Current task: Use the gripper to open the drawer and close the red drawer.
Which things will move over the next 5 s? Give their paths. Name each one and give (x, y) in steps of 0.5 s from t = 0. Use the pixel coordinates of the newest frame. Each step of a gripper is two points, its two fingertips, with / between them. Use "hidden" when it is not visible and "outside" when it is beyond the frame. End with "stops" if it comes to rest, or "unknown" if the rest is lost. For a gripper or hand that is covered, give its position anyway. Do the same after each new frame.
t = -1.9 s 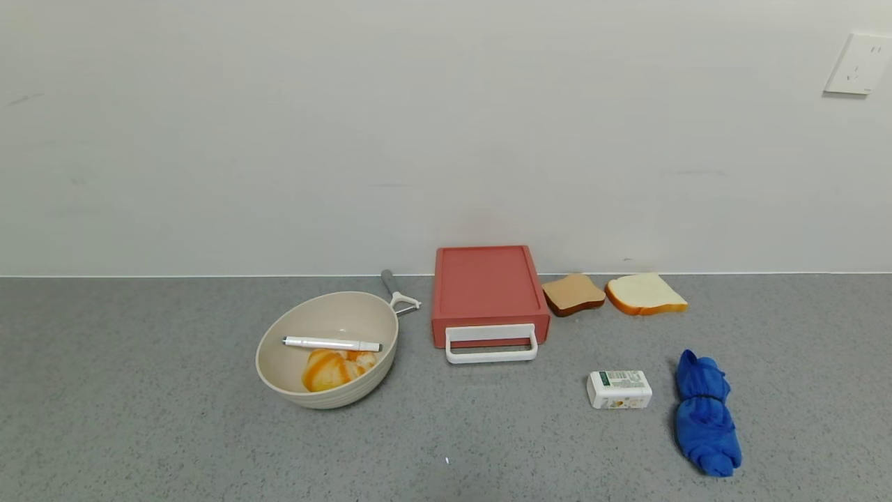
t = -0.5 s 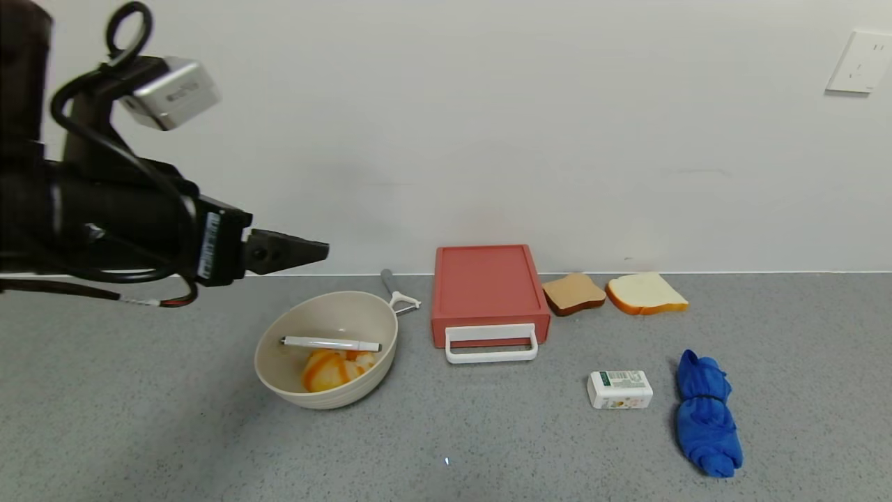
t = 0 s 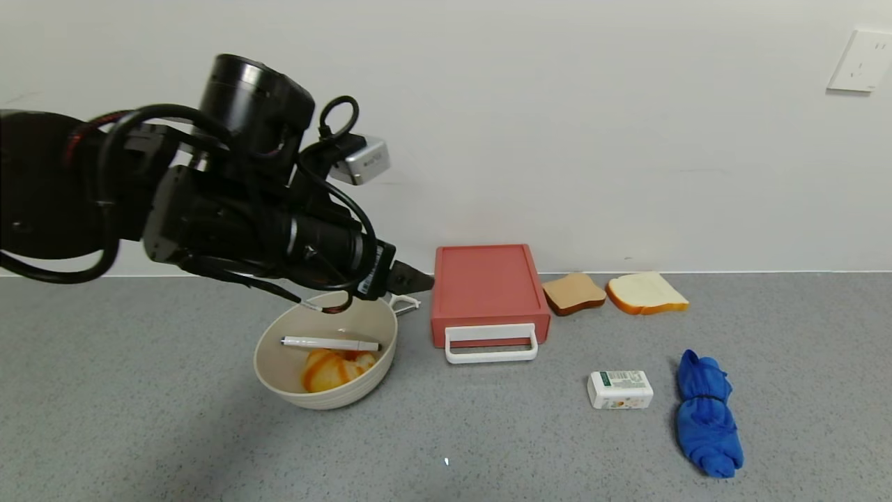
robot's left gripper: (369, 257)/(431, 286) (425, 296)/(470, 315) (451, 310)/(455, 312) (466, 307)/(469, 309) (490, 304)/(494, 304) (501, 329)/(505, 329) (513, 344)/(516, 344) (517, 343)/(520, 343) (519, 340)/(522, 340) (518, 345)/(522, 345) (517, 361)/(520, 360)

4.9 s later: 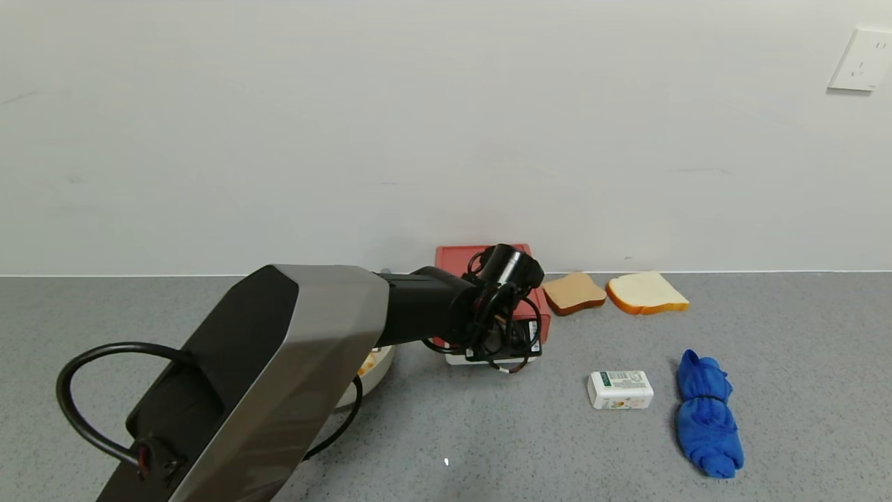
red drawer with white handle: (491, 310) (492, 321) (492, 331) (493, 343) (495, 357) (495, 370) (496, 382) (496, 390) stops
robot's left gripper: (516, 355)/(519, 355) (518, 367)/(521, 366) (527, 387)/(530, 387) (528, 404)/(532, 404) (529, 425)/(533, 425) (530, 442)/(533, 442) (530, 457)/(534, 457) (531, 464)/(535, 463) (531, 460)/(535, 460) (523, 425)/(529, 425) (485, 385)/(490, 386)

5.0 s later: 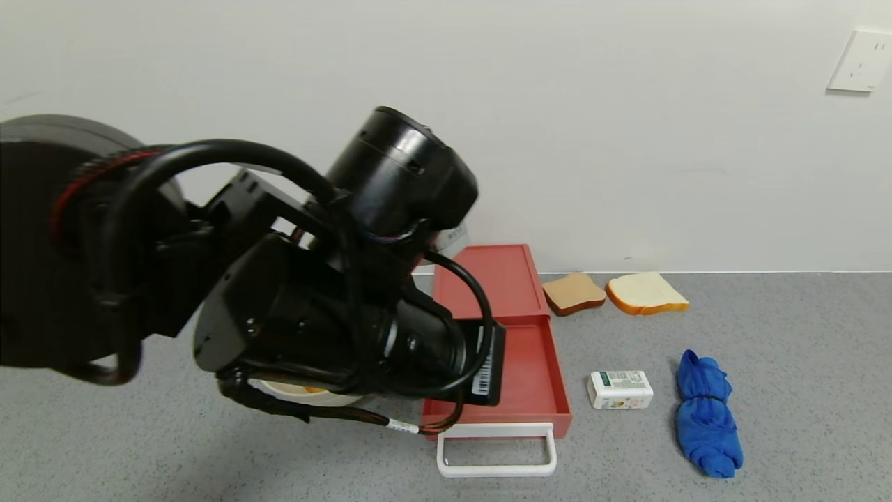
robot's left gripper: (485, 385)/(490, 386) (413, 333)/(417, 334) (383, 290)/(386, 291) (380, 301)/(383, 302) (400, 329)/(405, 329) (441, 384)/(446, 384) (465, 426)/(470, 427) (475, 460)/(479, 460) (479, 467)/(483, 467) (475, 462)/(479, 462) (474, 451)/(478, 451)

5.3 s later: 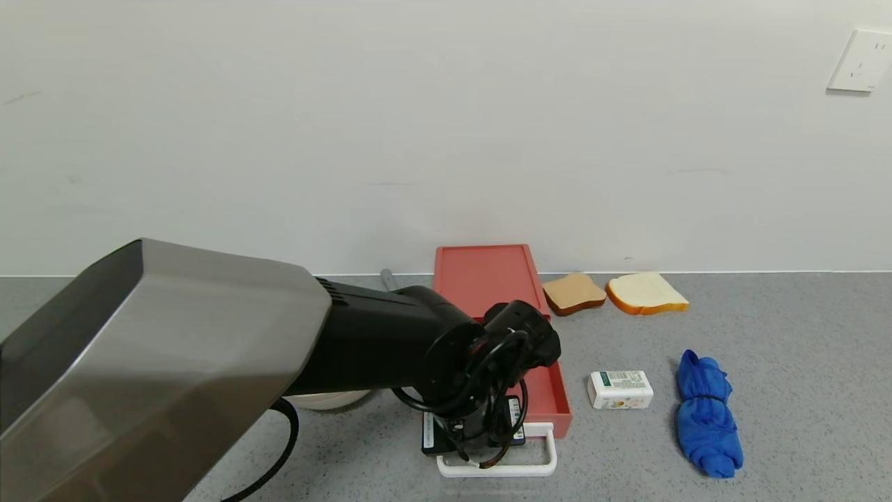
red drawer with white handle: (496, 390) (499, 379) (497, 367) (496, 353) (494, 337) (492, 325) (492, 318) (491, 310) stops
robot's left gripper: (476, 446)/(480, 446) (481, 428)/(484, 428) (480, 410)/(484, 410) (484, 392)/(487, 392) (484, 370)/(487, 369) (483, 351)/(487, 351) (481, 342)/(484, 342) (479, 329)/(482, 329) (478, 328)/(481, 328) (473, 333)/(476, 333) (457, 322)/(461, 322)

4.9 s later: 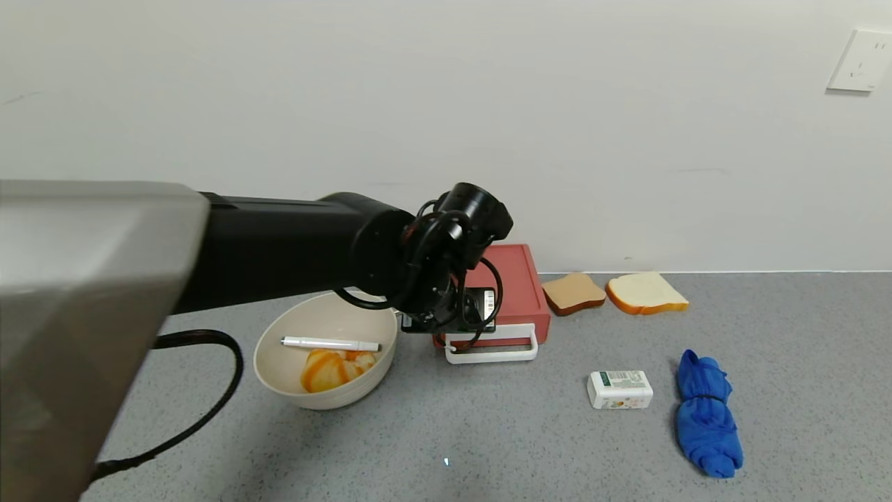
robot's left gripper: (461, 326)/(464, 326) (417, 299)/(421, 299) (385, 302)/(389, 302) (337, 308)/(360, 313) (317, 303)/(369, 316) (265, 301)/(326, 335) (142, 321)/(212, 373) outside/(73, 400) outside outside outside

